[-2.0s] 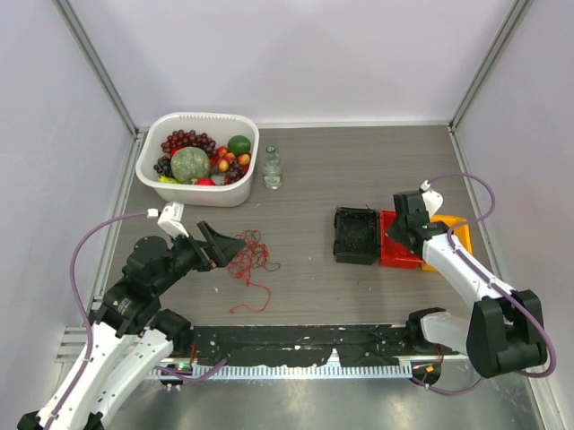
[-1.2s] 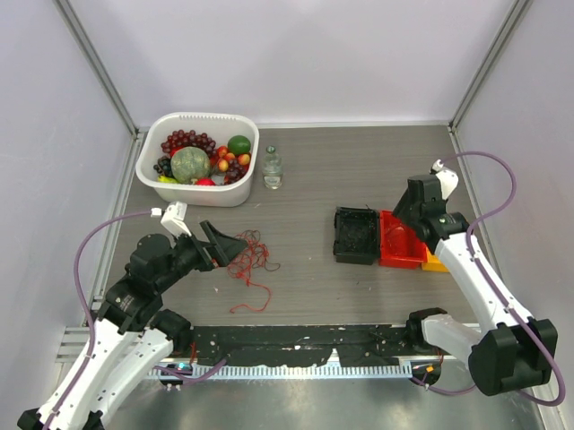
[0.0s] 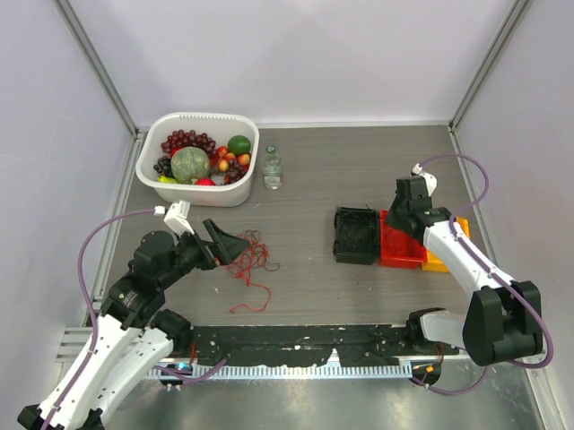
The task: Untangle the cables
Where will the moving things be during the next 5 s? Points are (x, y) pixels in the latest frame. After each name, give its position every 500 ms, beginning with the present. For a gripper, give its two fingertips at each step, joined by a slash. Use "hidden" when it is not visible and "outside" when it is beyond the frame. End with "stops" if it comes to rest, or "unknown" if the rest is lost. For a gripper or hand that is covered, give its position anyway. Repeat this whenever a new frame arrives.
robot's left gripper: (226, 245)/(248, 240) (226, 245)/(248, 241) (228, 245)/(250, 241) (234, 245)/(255, 240) (237, 250)/(259, 242) (237, 263)/(258, 252) (238, 262)/(258, 252) (237, 263)/(256, 253) (237, 265)/(258, 254) (230, 265)/(253, 253) (231, 264)/(253, 253)
robot's right gripper: (390, 219)/(396, 222) (390, 237)/(392, 238) (399, 220)/(407, 223) (395, 231)/(404, 236) (387, 246)/(393, 250) (393, 240)/(397, 242) (394, 215)/(405, 222) (397, 235)/(397, 235) (394, 222)/(405, 228) (363, 209)/(380, 212) (404, 223)/(409, 226)

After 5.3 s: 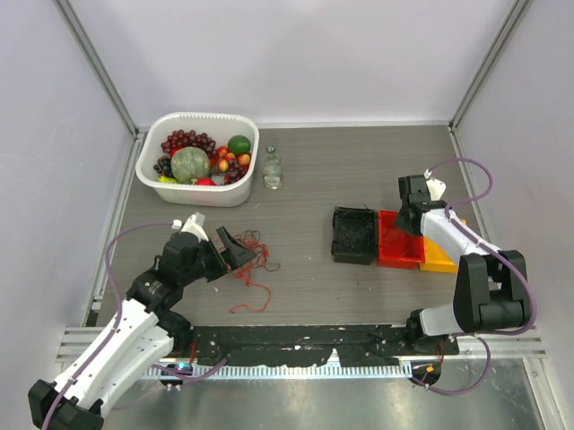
thick red cable: (249, 271) (249, 271) (249, 271) (249, 271) (249, 271) (249, 271) (249, 271) (244, 274) (254, 267) (248, 259) (240, 251)
thin dark brown cable: (257, 255) (257, 255) (257, 255) (257, 255) (257, 255) (257, 255) (256, 255) (251, 255) (252, 255) (251, 259) (249, 264)
robot's left gripper: (232, 265)/(254, 253) (232, 266)/(254, 254) (234, 266)/(256, 255) (236, 265)/(258, 254) (226, 267)/(250, 254) (225, 271)/(242, 259) (216, 272)/(231, 256) (217, 276)/(233, 259) (234, 268)/(248, 256) (241, 261)/(258, 252) (248, 226)/(265, 227)
robot's right gripper: (403, 226)/(409, 229) (402, 227)/(407, 230) (403, 220)/(403, 220) (380, 246)/(380, 246) (386, 223)/(401, 230) (277, 268)/(289, 260) (253, 287)/(261, 278) (249, 288)/(250, 287) (260, 261)/(260, 261) (259, 232)/(259, 231) (244, 213)/(244, 213)

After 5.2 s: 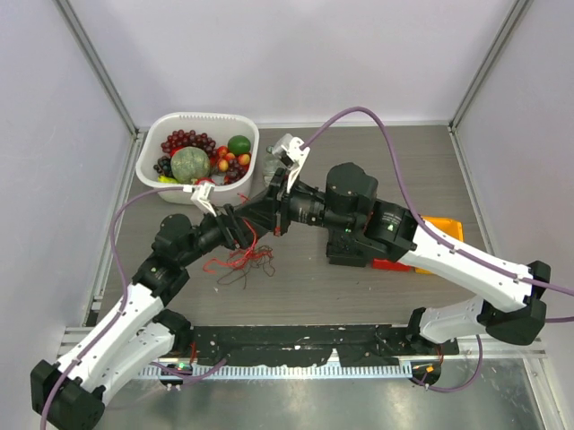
thick red cable: (238, 248) (238, 211) (270, 178) (290, 162) (383, 183) (303, 190) (270, 248) (264, 272) stops
thin orange cable: (246, 253) (237, 250) (221, 239) (208, 234) (206, 231) (211, 246) (219, 250) (218, 249) (218, 250) stops
thin dark brown cable: (248, 265) (238, 264) (221, 263) (209, 256) (206, 251) (207, 260) (221, 256) stops
robot's left gripper: (255, 223)/(269, 224) (241, 250)/(253, 244) (220, 253)/(236, 242) (203, 257)/(225, 240) (193, 261)/(215, 241) (195, 256)/(218, 238) (206, 237)/(228, 222) (223, 251)/(244, 240) (209, 247)/(229, 233) (208, 253)/(227, 241) (207, 255)/(226, 241)
robot's right gripper: (236, 210)/(236, 210) (235, 160)/(235, 160) (285, 111)/(285, 111) (332, 78)/(332, 78) (455, 94)/(455, 94) (343, 121)/(343, 121) (272, 234)/(272, 234) (290, 272)/(301, 262) (255, 261)/(268, 249) (242, 270)/(252, 258) (251, 267)/(251, 267)

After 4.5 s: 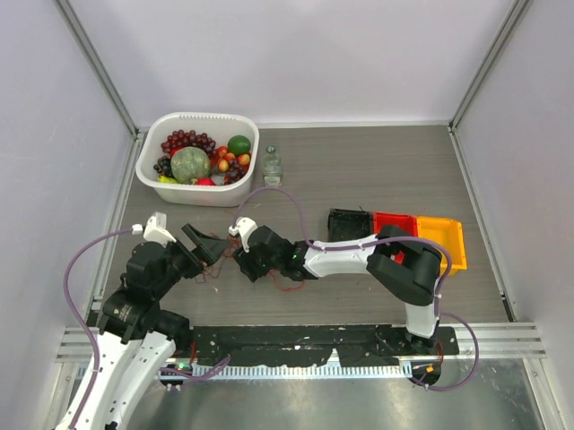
thick red cable: (265, 270) (266, 271) (267, 272) (268, 273) (274, 242) (298, 222) (296, 266) (305, 284) (315, 303) (320, 314) (325, 321)
thin orange cable: (218, 252) (221, 252) (225, 252) (229, 252) (229, 229) stops
thin dark brown cable: (219, 259) (222, 257) (225, 256) (229, 254) (233, 242) (237, 245) stops
robot's left gripper: (208, 253)/(227, 240) (208, 255)/(226, 241) (235, 257)/(249, 242) (247, 253)/(255, 238) (230, 238)/(232, 230) (201, 225)/(212, 206) (203, 238)/(218, 221) (222, 246)/(237, 233) stops
robot's right gripper: (243, 270)/(253, 258) (248, 265)/(249, 265) (251, 263)/(251, 263) (244, 258)/(244, 258) (263, 169)/(263, 169) (251, 169)/(251, 169) (292, 243)/(292, 243) (302, 274)/(302, 274) (303, 286)/(323, 273) (307, 301)/(324, 292) (310, 300)/(318, 296)

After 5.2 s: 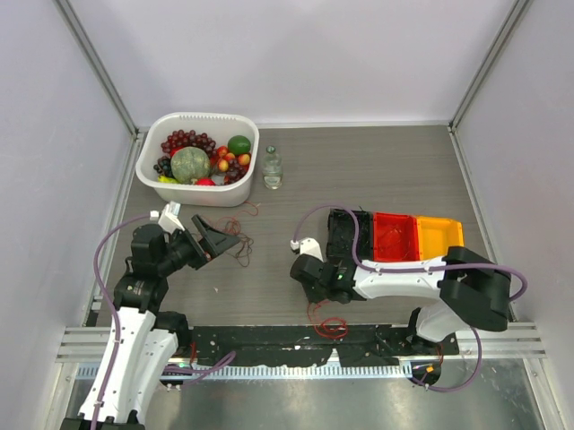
thick red cable: (326, 321) (343, 265) (360, 210) (379, 160) (407, 136) (425, 125) (423, 146) (399, 216) (395, 241) (393, 245) (393, 246)
robot's right gripper: (309, 293)/(311, 292) (308, 246)/(308, 246) (370, 153)/(371, 153) (442, 45)/(442, 45) (469, 11)/(469, 11) outside (463, 26)/(464, 26) (448, 118)/(448, 118) (417, 186)/(417, 186) (393, 232)/(394, 232) (385, 231)/(404, 238)

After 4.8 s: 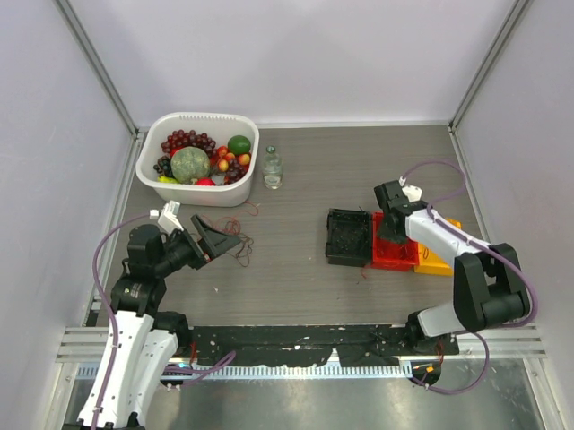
robot's right gripper: (386, 238)/(394, 241) (411, 215)/(432, 229) (431, 238)/(437, 248) (425, 233)/(433, 247) (417, 237)/(422, 254) (420, 227)/(424, 244) (428, 223)/(432, 242) (431, 229)/(431, 229) (403, 212)/(403, 212) (394, 229)/(396, 229) (410, 213)/(430, 225)

